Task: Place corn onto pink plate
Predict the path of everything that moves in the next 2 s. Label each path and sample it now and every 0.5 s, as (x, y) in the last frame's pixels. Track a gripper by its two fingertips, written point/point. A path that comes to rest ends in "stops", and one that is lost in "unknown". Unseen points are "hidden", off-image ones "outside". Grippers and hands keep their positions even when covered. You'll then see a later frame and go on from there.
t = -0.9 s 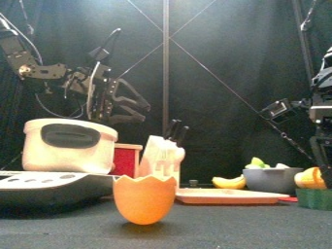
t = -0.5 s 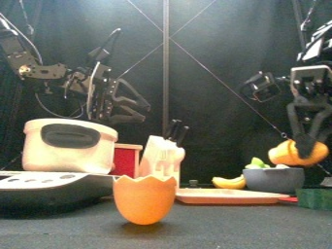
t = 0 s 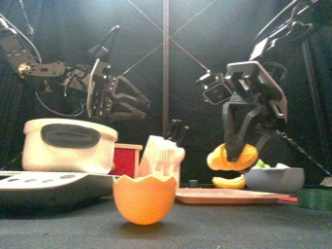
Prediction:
yellow toy corn: (232, 158) (210, 169) (216, 181) (213, 184) (214, 184)
right gripper: (232, 162)/(251, 159) (207, 176)/(226, 176) (213, 191)/(231, 192) (208, 193)/(229, 193) (204, 191)/(230, 194)

